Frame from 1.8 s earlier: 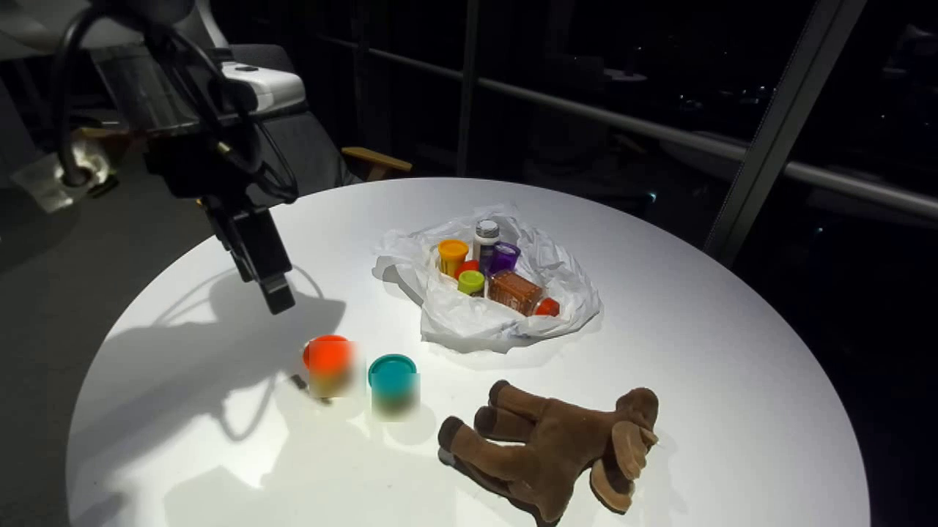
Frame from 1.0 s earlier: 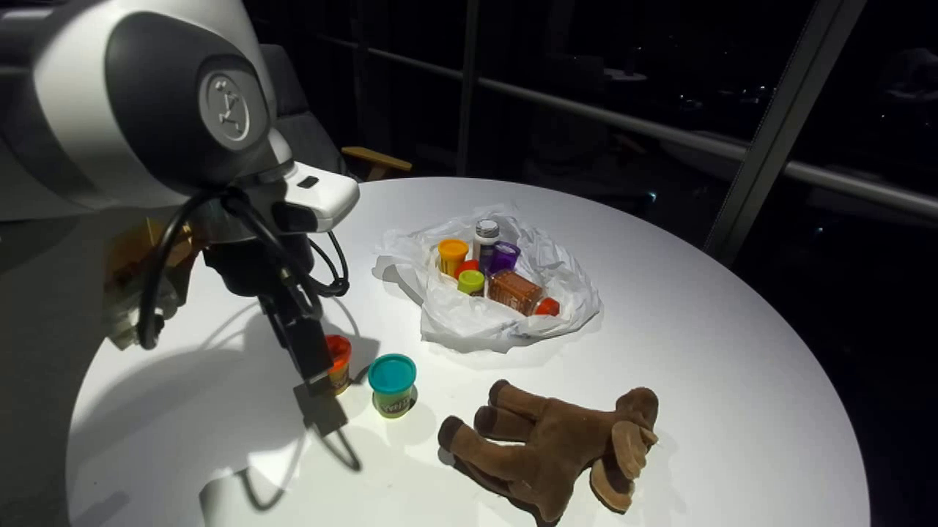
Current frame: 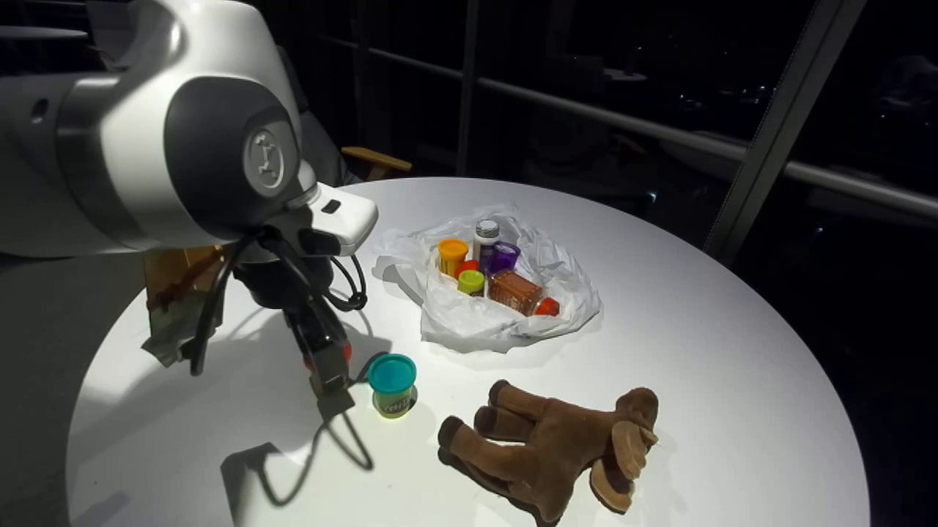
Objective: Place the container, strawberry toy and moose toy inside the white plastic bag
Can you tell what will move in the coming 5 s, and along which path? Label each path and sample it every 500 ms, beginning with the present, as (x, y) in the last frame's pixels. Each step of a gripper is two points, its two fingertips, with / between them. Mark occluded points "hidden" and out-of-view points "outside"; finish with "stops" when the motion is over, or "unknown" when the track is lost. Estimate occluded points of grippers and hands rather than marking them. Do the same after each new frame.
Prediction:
yellow tub with red lid: (328, 365) (343, 302) (431, 176) (476, 223) (485, 248) (492, 256) stops
yellow tub with teal lid: (393, 385) (393, 385) (393, 385) (393, 385) (393, 385) (393, 385) (393, 385) (393, 385) (392, 385) (399, 367) (423, 315)
gripper: (333, 386)/(315, 355) (346, 322)/(328, 303) (444, 184)/(420, 178) (495, 231)/(473, 223) (499, 255)/(479, 243) (502, 221)/(465, 201) (421, 248)/(382, 226) (347, 352)/(307, 314) (372, 401)/(328, 356) (403, 404)/(361, 356) (405, 399)/(380, 366)

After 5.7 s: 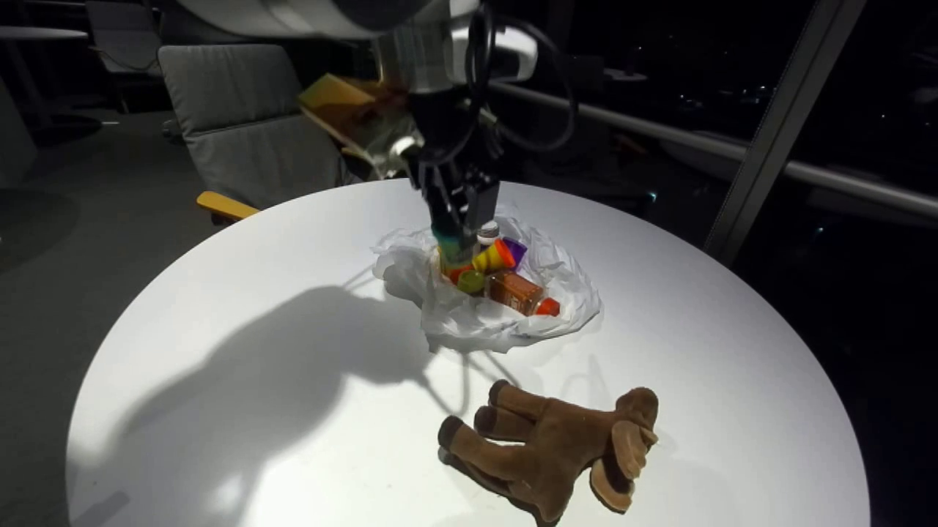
yellow tub with teal lid: (454, 244) (465, 244) (475, 243) (483, 248) (481, 258) hidden hidden hidden hidden hidden (481, 259)
brown plush moose: (554, 448) (554, 448) (554, 448) (554, 448) (554, 448) (554, 448) (554, 448) (554, 448) (556, 449) (564, 442) (568, 288)
gripper: (469, 243)/(443, 224) (482, 215)/(462, 199) (487, 241)/(469, 225) (498, 217)/(465, 190) (508, 253)/(474, 222) (528, 388)/(485, 326) (584, 470)/(527, 381) (574, 464)/(525, 382) (599, 470)/(558, 404) (591, 436)/(577, 414) (583, 256)/(578, 251)

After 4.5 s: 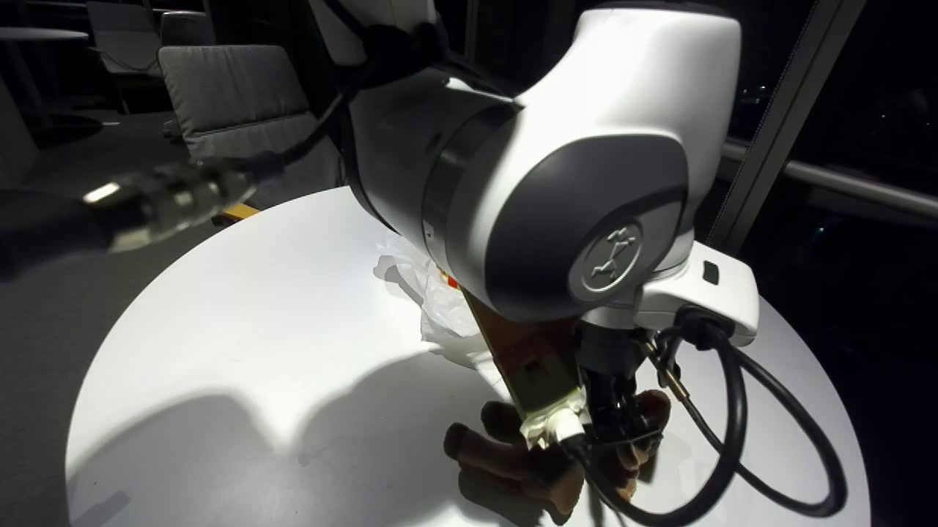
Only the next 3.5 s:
brown plush moose: (563, 452) (572, 295) (513, 189) (482, 221) (473, 239) stops
gripper: (591, 441)/(575, 416) (588, 270)/(582, 265) (528, 175)/(524, 171) (490, 209)/(487, 204) (489, 229)/(487, 224) (484, 224)/(467, 205) (422, 131)/(375, 124) outside

